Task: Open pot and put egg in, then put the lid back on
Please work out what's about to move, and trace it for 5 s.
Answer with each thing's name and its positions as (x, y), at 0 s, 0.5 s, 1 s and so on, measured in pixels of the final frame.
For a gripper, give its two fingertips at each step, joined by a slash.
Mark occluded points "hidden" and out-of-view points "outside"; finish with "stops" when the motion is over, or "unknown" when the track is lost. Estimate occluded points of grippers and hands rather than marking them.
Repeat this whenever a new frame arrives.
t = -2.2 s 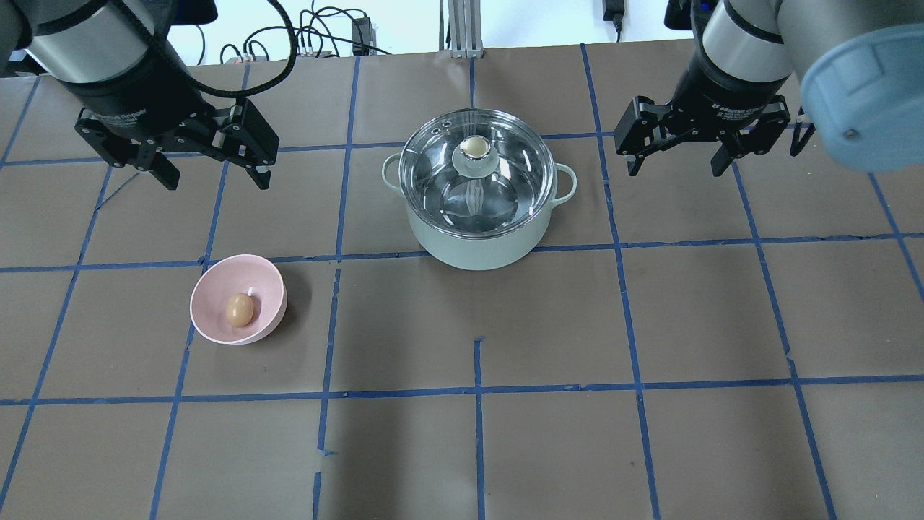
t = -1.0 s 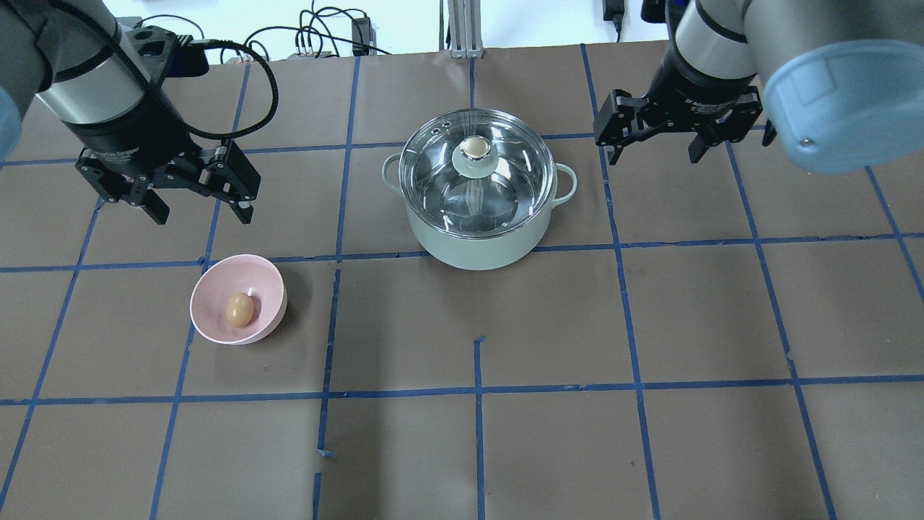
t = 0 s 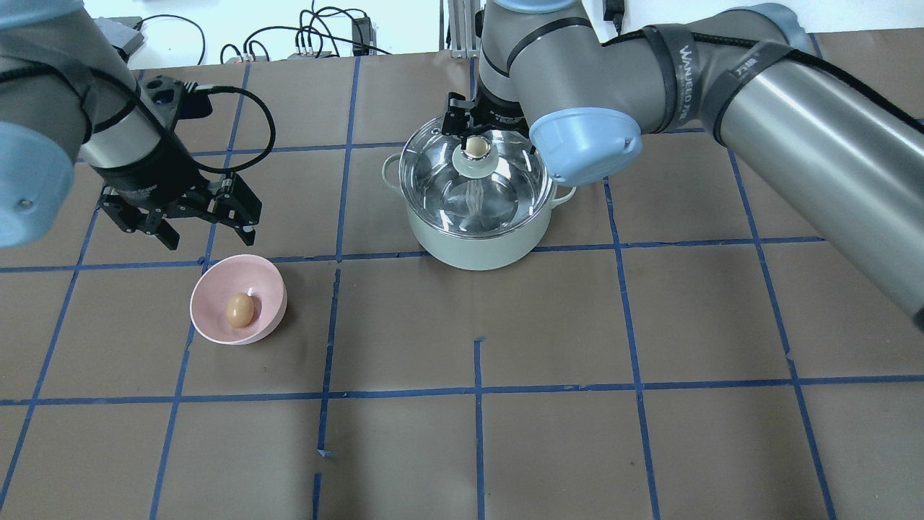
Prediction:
glass pot lid: (476, 172) (476, 172) (476, 172) (476, 172) (480, 169) (485, 163) (546, 149) (602, 148) (635, 160) (668, 172) (684, 180)
robot's left gripper: (180, 244)/(250, 240) (189, 281)/(251, 277) (200, 297)/(255, 298) (200, 308)/(254, 312) (211, 308)/(262, 310) (214, 309)/(265, 310) (222, 311)/(271, 309) (225, 311)/(274, 309) (228, 315)/(274, 313) stops
robot's right gripper: (469, 143)/(531, 148) (462, 149)/(519, 156) (459, 144)/(512, 152) (452, 149)/(502, 156) (460, 154)/(493, 158) (466, 147)/(497, 150) (519, 119)/(554, 122) (615, 122)/(654, 123) (670, 136)/(712, 136) (669, 151)/(711, 150) (668, 158)/(708, 156)

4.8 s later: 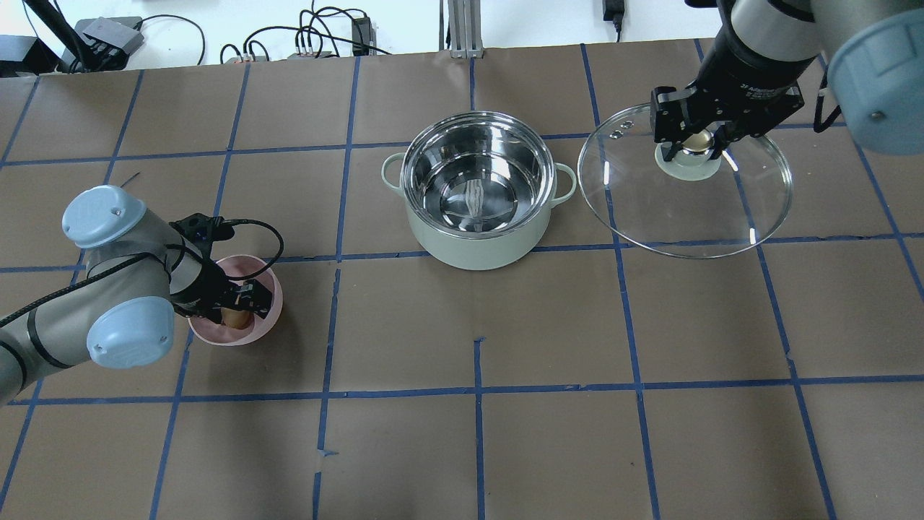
brown egg: (237, 315) (237, 316) (237, 316) (244, 315) (249, 316) (251, 317) (250, 318) (243, 306) (230, 269) (233, 216) (320, 178)
robot's left gripper: (225, 319)/(268, 315) (226, 320)/(269, 316) (227, 318)/(270, 314) (234, 312)/(273, 308) (237, 312)/(271, 309) (242, 315)/(270, 312) (245, 316)/(269, 314) (239, 308)/(263, 305) (223, 280)/(248, 277) (226, 217)/(253, 212) (313, 180)/(343, 171)

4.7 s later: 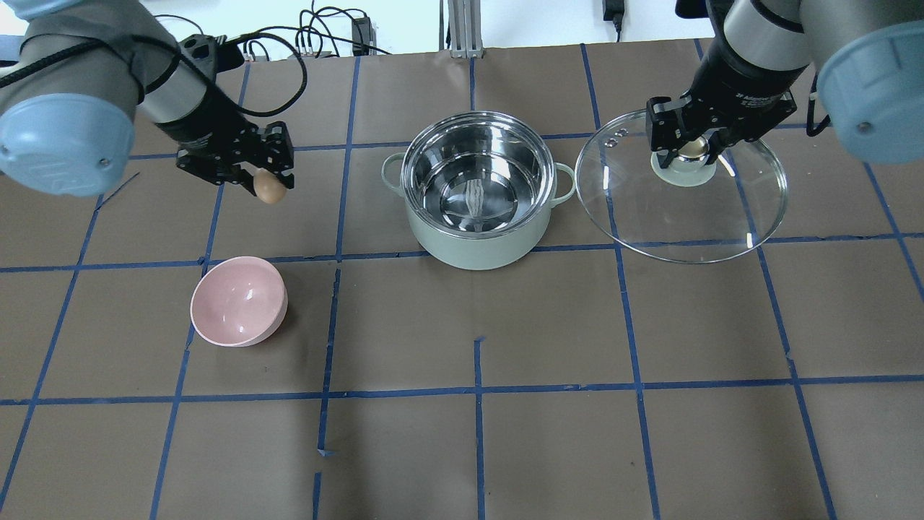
glass pot lid: (680, 183) (681, 183) (681, 182) (681, 184) (679, 186) (647, 184) (568, 176) (504, 165) (484, 166) (478, 170) (476, 172)
brown egg: (269, 185) (372, 171) (425, 160) (433, 172) (435, 185) stops
robot's left gripper: (260, 192)/(289, 186) (373, 173)/(403, 165) (420, 161)/(448, 158) (426, 163)/(453, 162) (417, 163)/(460, 160) (384, 150)/(436, 144) (265, 179)/(327, 169) (190, 187)/(263, 183) (194, 187)/(270, 182) (179, 195)/(263, 192) (180, 181)/(261, 178)
robot's right gripper: (665, 162)/(705, 159) (664, 163)/(705, 160) (665, 161)/(705, 158) (664, 163)/(704, 161) (663, 165)/(702, 162) (652, 163)/(692, 162) (554, 153)/(591, 153) (485, 139)/(518, 139) (473, 142)/(504, 142) (463, 151)/(494, 152) (463, 153)/(494, 153)

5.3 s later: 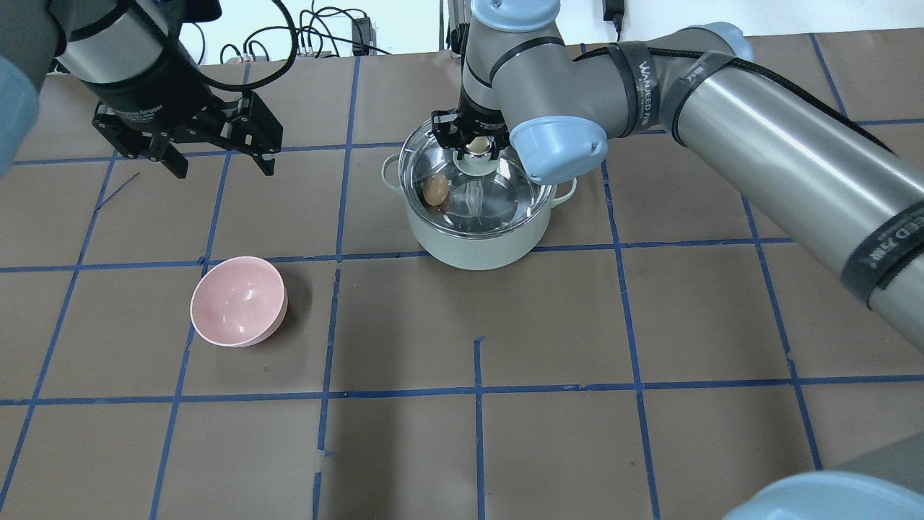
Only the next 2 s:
robot's right gripper: (463, 153)/(494, 153) (460, 153)/(498, 153) (485, 132)/(534, 133) (599, 130)/(670, 135) (644, 173)/(720, 174)

